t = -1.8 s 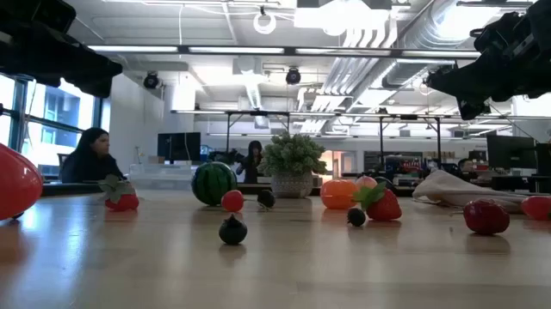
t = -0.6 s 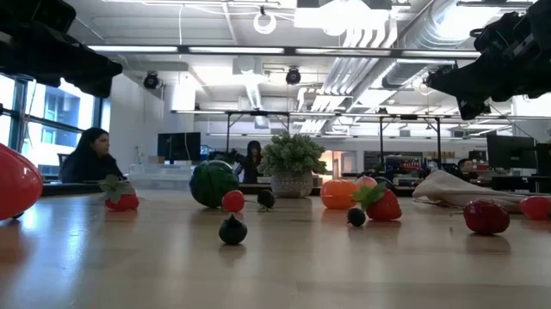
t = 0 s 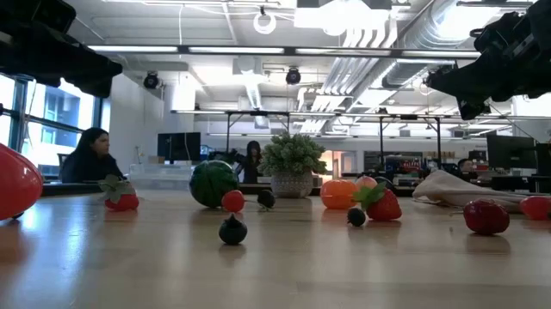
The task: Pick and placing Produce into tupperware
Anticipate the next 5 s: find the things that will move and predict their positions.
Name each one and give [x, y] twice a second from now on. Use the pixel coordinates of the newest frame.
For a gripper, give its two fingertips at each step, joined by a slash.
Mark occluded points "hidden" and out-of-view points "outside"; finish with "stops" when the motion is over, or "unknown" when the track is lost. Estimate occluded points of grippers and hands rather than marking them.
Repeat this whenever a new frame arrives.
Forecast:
clear plastic tupperware: [164, 177] [164, 177] [164, 177] [164, 177] [164, 177] [164, 177] [164, 177] [164, 177] [175, 180] [192, 182] [205, 183]
green toy watermelon: [214, 184] [214, 184] [214, 184] [214, 184] [214, 184] [214, 184] [214, 184] [214, 184] [215, 184] [226, 184] [240, 184]
small red cherry: [232, 201] [232, 201] [232, 201] [232, 201] [232, 201] [232, 201] [232, 201] [232, 201] [232, 201] [255, 202] [286, 202]
robot's left gripper: [114, 59]/[103, 54] [114, 59]/[103, 54] [118, 47]/[107, 41] [120, 24]/[110, 15] outside outside [201, 114]/[204, 110] [198, 174]/[201, 172] [201, 181]/[203, 179] [221, 173]/[222, 169] [237, 165]/[238, 160]
robot's right gripper: [431, 87]/[431, 87] [431, 87]/[431, 87] [429, 86]/[429, 86] [423, 75]/[423, 75] [426, 44]/[426, 44] [428, 36]/[428, 36] [427, 40]/[427, 40] [426, 47]/[426, 47] [424, 54]/[424, 54] [424, 62]/[424, 62] [425, 61]/[425, 61]

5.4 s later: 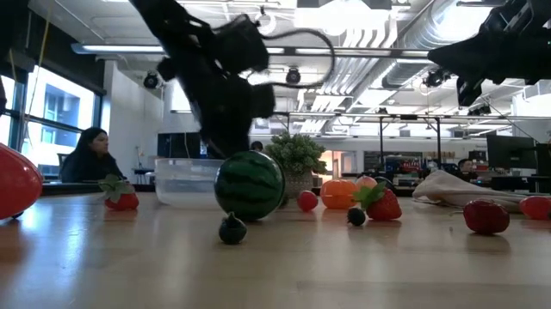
clear plastic tupperware: [213, 183] [238, 184] [243, 185] stops
robot's left gripper: [254, 182]/[255, 178] [273, 183]/[273, 180] [271, 185]/[270, 183] [274, 179]/[273, 177] [249, 64]/[249, 60] [186, 1]/outside [156, 46]/[155, 39] [135, 61]/[136, 54] [119, 121]/[125, 115] [108, 149]/[113, 145] [106, 149]/[111, 145]

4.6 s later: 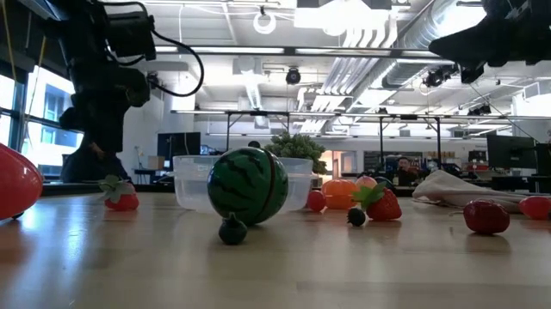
robot's left gripper: [107, 149]/[113, 145] [106, 149]/[111, 145] [106, 149]/[113, 145] [111, 151]/[120, 147] [107, 159]/[119, 154] [116, 182]/[128, 179] [114, 183]/[128, 180] [111, 185]/[136, 178] [102, 198]/[133, 192] [106, 196]/[132, 191] [107, 195]/[126, 192]

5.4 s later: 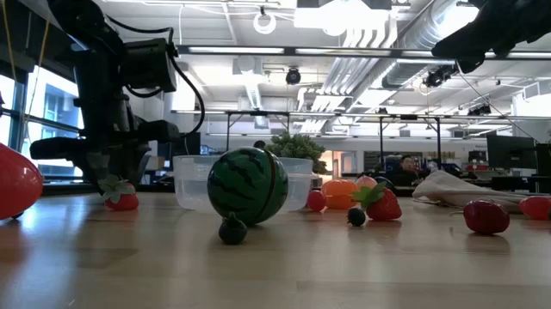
small pale peach: [124, 190] [141, 174] [200, 116] [225, 151] hidden hidden hidden hidden hidden hidden hidden
robot's left gripper: [108, 195]/[125, 192] [138, 173]/[153, 169] [198, 114]/[210, 106] [226, 152]/[240, 144] [223, 170]/[235, 165] [223, 172]/[225, 171] [223, 172]/[224, 172] [221, 173]/[223, 172] [220, 156]/[223, 153] [147, 105]/[165, 101] [112, 113]/[144, 112]

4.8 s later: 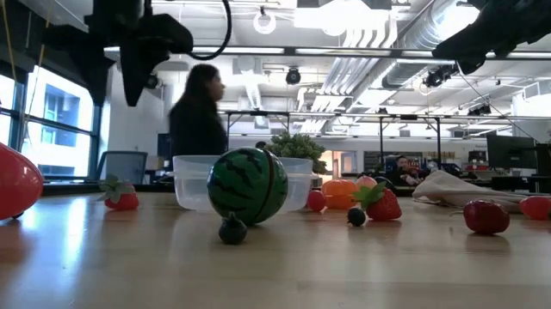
red strawberry with leaves: [121, 197] [121, 197] [121, 197] [122, 197] [122, 197] [122, 197] [122, 194] [124, 187] [125, 181] [172, 139] [212, 121]
robot's left gripper: [97, 98]/[128, 97] [116, 131]/[149, 131] [102, 161]/[139, 159] [95, 189]/[132, 186] [101, 197]/[135, 193] [105, 197]/[136, 193] [113, 196]/[131, 194] [113, 196]/[131, 194] [116, 189]/[134, 186] [172, 109]/[188, 101] [222, 131]/[237, 127]

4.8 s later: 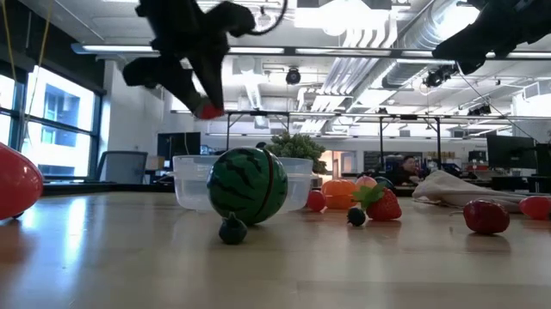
red strawberry with leaves: [208, 108] [219, 139] [223, 169] [218, 185] [215, 187] [207, 191] stops
robot's left gripper: [205, 110]/[221, 104] [227, 154]/[243, 151] [223, 161]/[239, 160] [222, 167]/[238, 166] [216, 167]/[239, 167] [197, 134]/[221, 132] [123, 81]/[165, 86] [54, 91]/[106, 93] outside/[50, 103] outside/[43, 132] outside/[22, 175]

